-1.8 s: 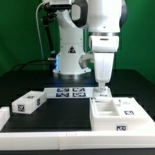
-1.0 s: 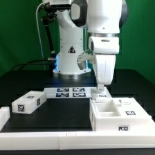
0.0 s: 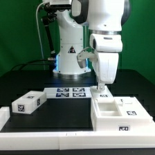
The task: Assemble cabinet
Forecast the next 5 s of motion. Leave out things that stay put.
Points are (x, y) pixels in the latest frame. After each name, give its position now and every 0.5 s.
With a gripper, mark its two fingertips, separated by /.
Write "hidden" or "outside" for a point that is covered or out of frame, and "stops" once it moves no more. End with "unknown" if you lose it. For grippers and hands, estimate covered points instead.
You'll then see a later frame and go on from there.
white cabinet door: (102, 93) (102, 95) (102, 96) (102, 96) (104, 100) (108, 107) (108, 108) stops
gripper: (100, 90)/(100, 89) (100, 92)/(100, 91) (100, 93)/(100, 92) (100, 93)/(100, 93) (103, 97)/(102, 97) (106, 104)/(106, 103) (107, 105)/(106, 104) (107, 106)/(103, 101) (93, 101)/(93, 93) (88, 91)/(96, 87) (86, 91)/(100, 87)

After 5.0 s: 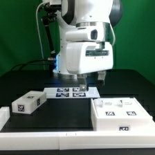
white cabinet door: (108, 108) (108, 108) (108, 108) (108, 108) (108, 108) (108, 108) (108, 108) (108, 108) (107, 108) (105, 107) (105, 105)
white cabinet body: (120, 116) (120, 116) (120, 116) (120, 116) (120, 116) (120, 116) (120, 116) (120, 116) (119, 115) (117, 114) (117, 112)
gripper: (86, 91)/(100, 87) (88, 92)/(111, 88) (94, 92)/(122, 89) (94, 93)/(123, 91) (94, 103)/(122, 100) (94, 106)/(122, 104) (94, 111)/(121, 108) (95, 115)/(123, 111) (104, 114)/(115, 113) (108, 114)/(109, 114) (106, 105)/(106, 105)

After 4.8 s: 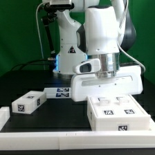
white cabinet door: (106, 107) (103, 103) (103, 100) (105, 100) (105, 100) (106, 101) (107, 110) stops
white cabinet body: (118, 114) (115, 108) (114, 104) (116, 104) (116, 103) (116, 103) (118, 106) stops
gripper: (108, 113)/(108, 113) (107, 94)/(107, 94) (108, 83)/(108, 83) (110, 84)/(110, 84) (112, 73)/(112, 73) (112, 72)/(112, 72) (116, 69)/(117, 69) (97, 74)/(116, 72) (47, 82)/(77, 80) (46, 82)/(76, 80) (14, 86)/(43, 86)

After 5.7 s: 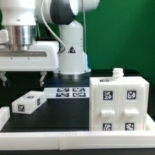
white cabinet top block: (30, 102) (30, 102) (30, 102) (30, 102) (30, 102) (35, 99) (50, 84) (70, 68) (84, 63) (98, 59) (109, 57)
gripper: (9, 86)/(37, 86) (10, 91)/(36, 91) (14, 93)/(38, 93) (15, 97)/(39, 99) (19, 102)/(43, 103) (24, 101)/(41, 102) (43, 84)/(62, 83) (66, 63)/(87, 62) (67, 63)/(88, 62) (84, 55)/(107, 53) (93, 59)/(116, 57)

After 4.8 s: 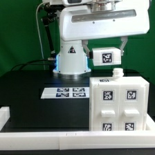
white cabinet door: (107, 110) (107, 110) (107, 110) (109, 111) (108, 111) (108, 111) (108, 111) (107, 110) (108, 110) (110, 110) (111, 109)
white cabinet body: (118, 106) (118, 106) (118, 106) (120, 106) (119, 106) (119, 106) (119, 106) (119, 106) (119, 106) (121, 106) (123, 105)
white cabinet top block: (106, 56) (112, 59) (118, 62) (122, 66) (121, 68) (121, 69) (119, 69) (116, 69) (118, 69) (122, 69) (123, 68)
gripper: (93, 58)/(116, 56) (96, 60)/(120, 58) (104, 65)/(129, 63) (107, 68)/(132, 66) (106, 74)/(130, 72) (106, 74)/(131, 72) (106, 74)/(131, 72) (107, 73)/(131, 73) (113, 73)/(130, 74) (118, 72)/(128, 75) (124, 71)/(124, 76)

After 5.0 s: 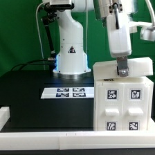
gripper: (124, 71)/(124, 76) (127, 71)/(122, 76) (130, 62)/(125, 67) (132, 59)/(129, 62) (128, 58)/(146, 57) (123, 60)/(152, 56) (116, 62)/(154, 54) (114, 63)/(150, 55) (117, 63)/(144, 56) (117, 64)/(135, 58) (113, 71)/(131, 64)

